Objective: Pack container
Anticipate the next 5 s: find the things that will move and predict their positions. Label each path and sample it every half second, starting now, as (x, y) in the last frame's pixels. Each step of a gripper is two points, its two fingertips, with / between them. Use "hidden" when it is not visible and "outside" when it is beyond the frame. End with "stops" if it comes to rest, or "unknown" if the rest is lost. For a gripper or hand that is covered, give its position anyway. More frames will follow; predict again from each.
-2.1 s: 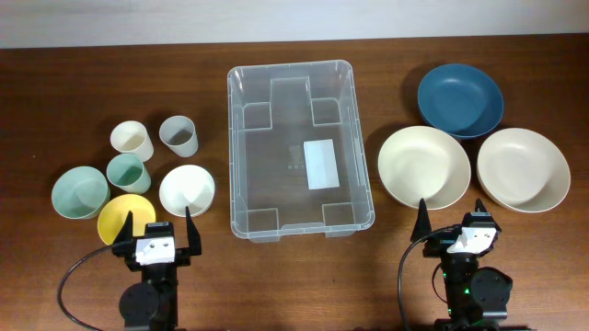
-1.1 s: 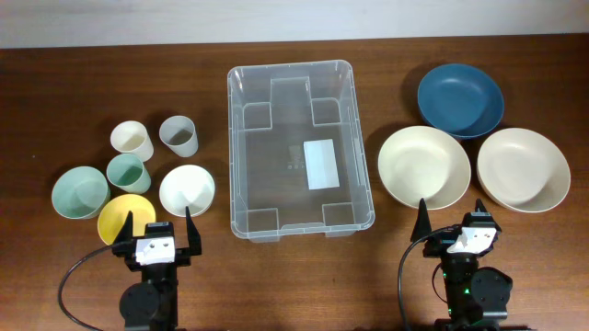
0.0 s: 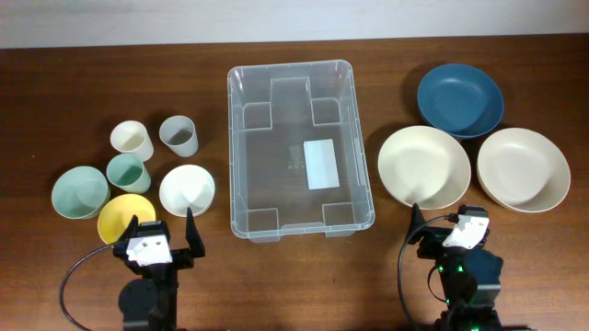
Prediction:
large cream bowl: (424, 167) (424, 167) (424, 167) (424, 167) (424, 167) (424, 167) (424, 167) (424, 158) (414, 119) (313, 96) (296, 96)
robot's left gripper: (137, 216)/(188, 210) (125, 205)/(180, 199) (132, 187)/(187, 184) stops
robot's right gripper: (416, 206)/(460, 210) (431, 174)/(481, 183) (469, 171)/(508, 205) (444, 185)/(472, 219) (432, 185)/(458, 216) (435, 196)/(448, 211) (443, 201)/(443, 202) (453, 193)/(453, 193) (466, 125)/(466, 125) (352, 107)/(353, 107) (338, 106)/(338, 106)

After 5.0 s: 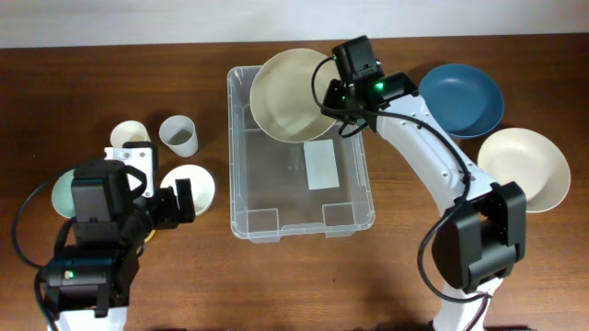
large cream bowl: (296, 96) (285, 120) (294, 143) stops
large beige bowl: (524, 170) (524, 170) (524, 170) (524, 170) (524, 170) (524, 170) (515, 170) (486, 164) (426, 130) (366, 96) (312, 122)
robot's right gripper: (338, 106)/(338, 106) (320, 119)/(327, 121) (328, 118)/(350, 124) (524, 92)/(556, 130) (535, 183)/(549, 225) (512, 189)/(523, 216) (508, 201)/(514, 217) (510, 210)/(510, 210) (530, 198)/(530, 198) (440, 99)/(440, 99) (338, 114)/(341, 114)

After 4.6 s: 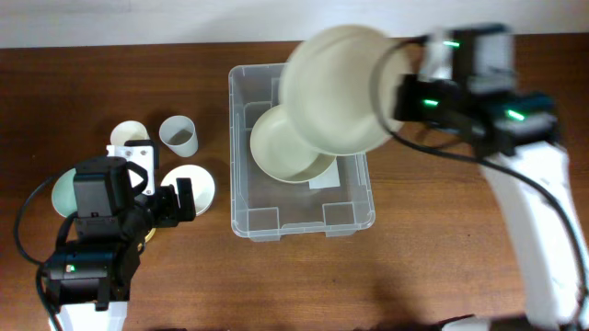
large beige bowl: (345, 90) (300, 134) (294, 139) stops
large blue bowl: hidden (456, 96) (456, 96) (456, 96) (456, 96) (452, 93) (442, 95) (438, 96) stops
robot's right gripper: (393, 92)/(393, 92) (331, 114)/(348, 113) (442, 54)/(475, 69) (470, 87)/(498, 119) (453, 108)/(479, 137) (458, 119)/(467, 129) (462, 123)/(463, 124) (464, 122)/(464, 122) (473, 64)/(473, 64) (477, 72)/(494, 77) (463, 93)/(487, 106)

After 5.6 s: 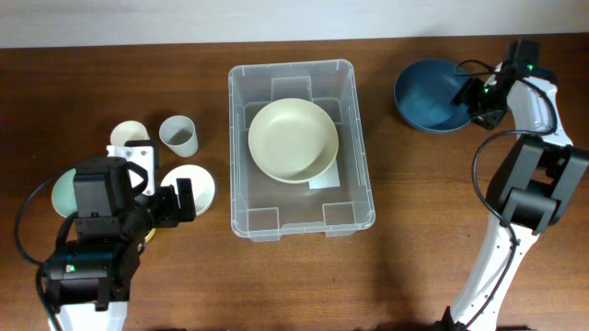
large blue bowl: (437, 96) (435, 95) (432, 93) (433, 86) (406, 78) (336, 100) (301, 133) (295, 139) stops
robot's right gripper: (451, 101)/(471, 117) (452, 105)/(464, 116) (456, 113)/(456, 113) (454, 116)/(454, 116) (474, 72)/(474, 72) (357, 103)/(357, 103) (341, 116)/(343, 116) (342, 139)/(348, 137) (312, 179)/(316, 174) (308, 186)/(312, 182) (308, 194)/(311, 190)

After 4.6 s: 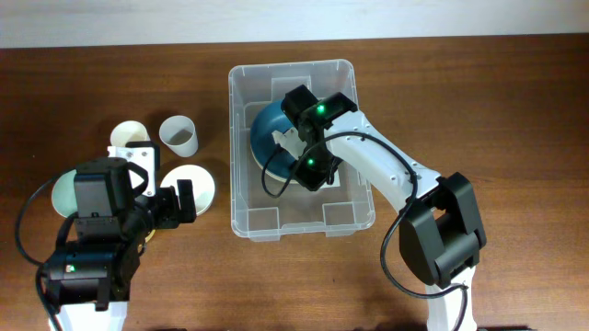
robot's left gripper: (136, 187)/(190, 184) (136, 187)/(190, 184) (136, 187)/(190, 184) (135, 187)/(189, 184) (135, 187)/(189, 184) (135, 187)/(189, 184) (135, 187)/(189, 184) (140, 193)/(192, 187) (148, 184)/(196, 178) (179, 183)/(221, 184) (197, 193)/(215, 194)
robot's right gripper: (307, 186)/(311, 182) (310, 197)/(314, 193) (304, 195)/(309, 191) (305, 185)/(306, 184) (328, 115)/(375, 99) (499, 126)/(542, 159) (453, 215)/(497, 246) (422, 229)/(462, 256) stops

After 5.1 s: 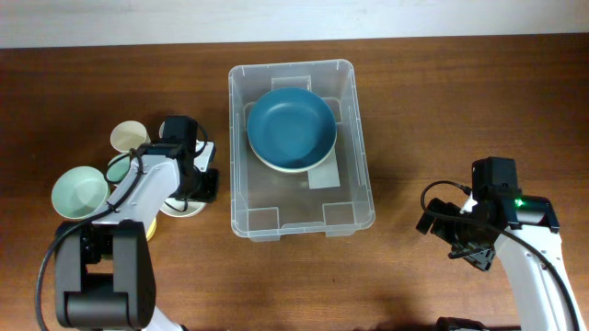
small white bowl: (182, 191) (179, 189) (186, 186) hidden hidden hidden (322, 197) stops
robot's left gripper: (199, 193)/(213, 194) (204, 191)/(204, 191) (211, 189)/(211, 189) (207, 158)/(207, 158) (315, 176)/(315, 176) (348, 207)/(349, 209) (272, 150)/(305, 171) (114, 176)/(163, 166) (128, 219)/(172, 204) (154, 221)/(162, 219) (162, 216)/(162, 216)

